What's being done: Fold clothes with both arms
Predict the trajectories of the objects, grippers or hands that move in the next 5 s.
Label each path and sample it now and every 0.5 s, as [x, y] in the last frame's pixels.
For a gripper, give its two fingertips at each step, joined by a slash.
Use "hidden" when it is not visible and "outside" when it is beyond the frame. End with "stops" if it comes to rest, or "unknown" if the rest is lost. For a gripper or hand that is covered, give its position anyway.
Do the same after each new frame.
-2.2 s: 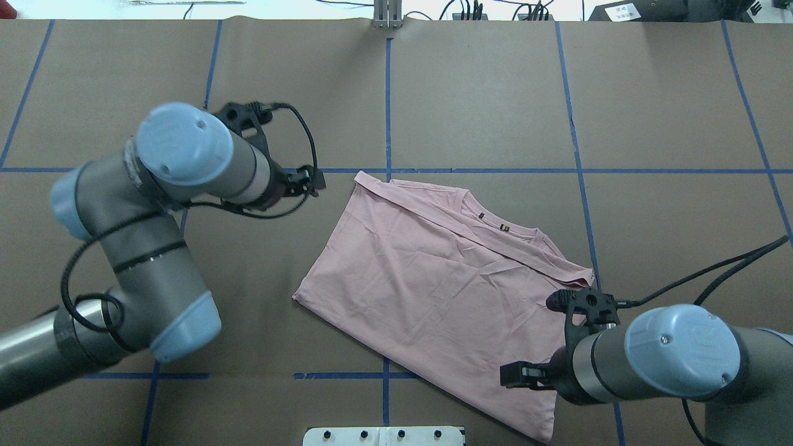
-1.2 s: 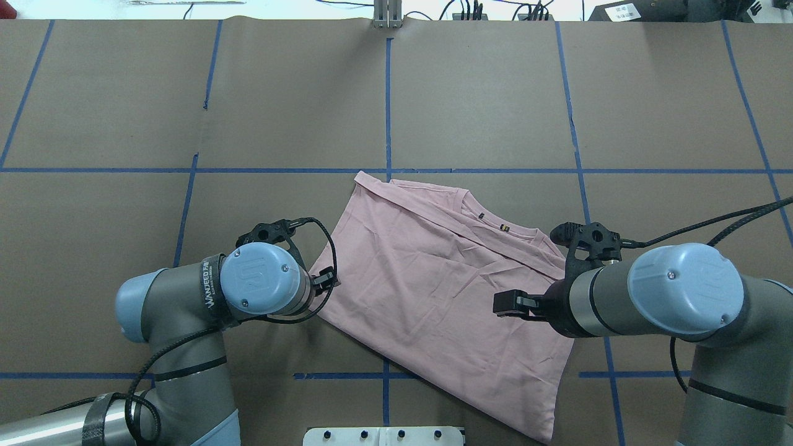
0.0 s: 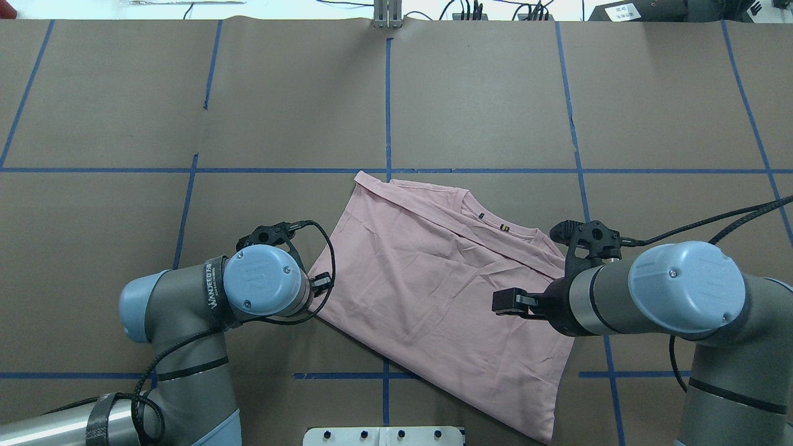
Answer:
pink shirt: [451, 291] [446, 289] [421, 277] [392, 245] [367, 217] [363, 208] stops
robot's left gripper: [292, 301]/[312, 293] [302, 292]/[303, 292] [278, 229]/[278, 229] [278, 155]/[278, 155] [291, 99]/[291, 98] [299, 82]/[308, 79] [278, 118]/[315, 104] [250, 169]/[290, 149] [260, 279]/[300, 250] [265, 324]/[304, 293] [259, 325]/[298, 295]
robot's right gripper: [499, 309]/[551, 319] [500, 308]/[551, 318] [500, 306]/[551, 316] [501, 301]/[552, 312] [501, 299]/[552, 310] [500, 295]/[551, 306] [493, 281]/[544, 292] [491, 278]/[542, 289] stops

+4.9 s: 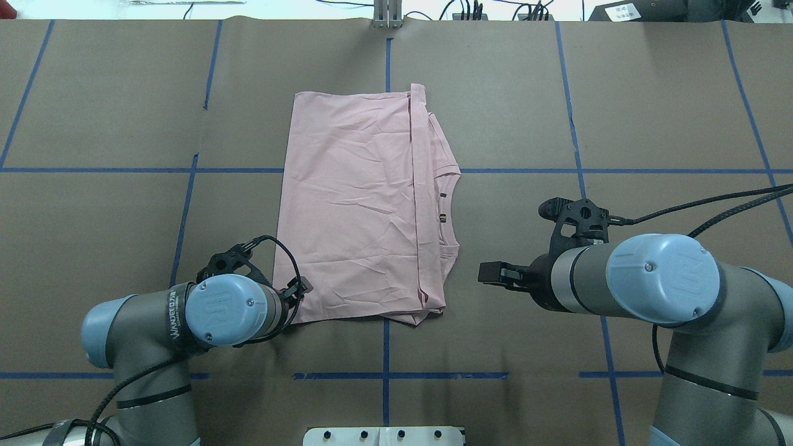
robot's left gripper: [260, 325]/[299, 295] [259, 325]/[297, 295] [261, 326]/[297, 298] [269, 323]/[296, 302] [274, 319]/[292, 305] [280, 314]/[281, 313] [283, 315]/[283, 314] [289, 315]/[289, 314] stops
robot's right gripper: [487, 277]/[537, 288] [488, 275]/[538, 286] [489, 273]/[539, 284] [490, 272]/[540, 283] [490, 272]/[540, 283] [489, 272]/[539, 283] [490, 274]/[540, 286] [462, 278]/[508, 292] [433, 277]/[476, 294] [420, 275]/[462, 295] [421, 285]/[463, 305]

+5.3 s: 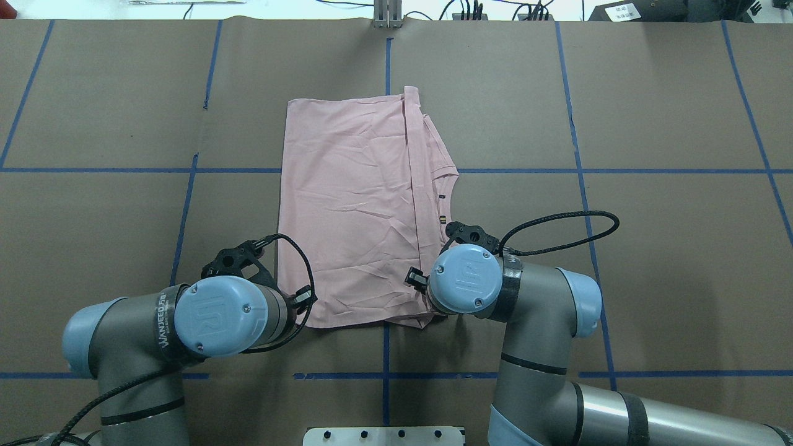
pink shirt: [363, 212] [363, 212] [364, 214] [365, 215] [371, 231] [380, 257] [383, 267] [383, 256] [384, 239] [386, 227] [388, 222]
robot's left gripper: [290, 313]/[291, 313] [290, 313]/[290, 313] [290, 314]/[291, 313] [297, 315]/[298, 314] [306, 325]/[306, 324] [314, 362]/[314, 362] [314, 370]/[315, 370] [310, 341]/[311, 341] [307, 314]/[307, 314] [305, 283]/[305, 283] [311, 259]/[312, 258]
robot's right gripper: [423, 287]/[462, 305] [436, 295]/[444, 298] [437, 296]/[440, 297] [436, 293]/[438, 294] [438, 307]/[441, 308] [442, 337]/[445, 338] [445, 336]/[448, 337] [453, 310]/[456, 311] [455, 285]/[458, 286] [455, 259]/[457, 261] [450, 229]/[452, 230]

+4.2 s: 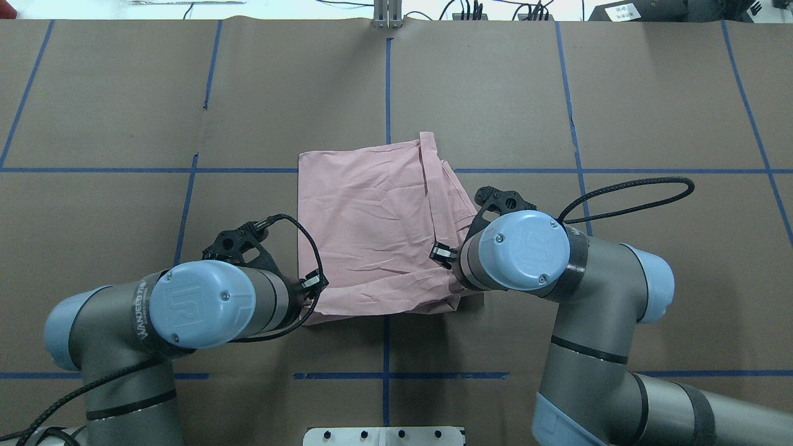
pink shirt: [385, 230] [387, 225] [388, 217] [383, 180] [383, 169] stops
robot's left gripper: [305, 300]/[306, 299] [306, 278]/[306, 278] [310, 230]/[310, 230] [292, 159]/[294, 158] [274, 138]/[296, 120] [260, 128]/[296, 103] [173, 104]/[220, 93] [20, 74]/[75, 85] outside outside outside
robot's right gripper: [457, 271]/[460, 273] [448, 251]/[451, 252] [443, 197]/[446, 198] [427, 125]/[429, 127] [415, 81]/[438, 94] [438, 56]/[478, 76] [573, 76]/[626, 75] [759, 130]/outside outside outside outside

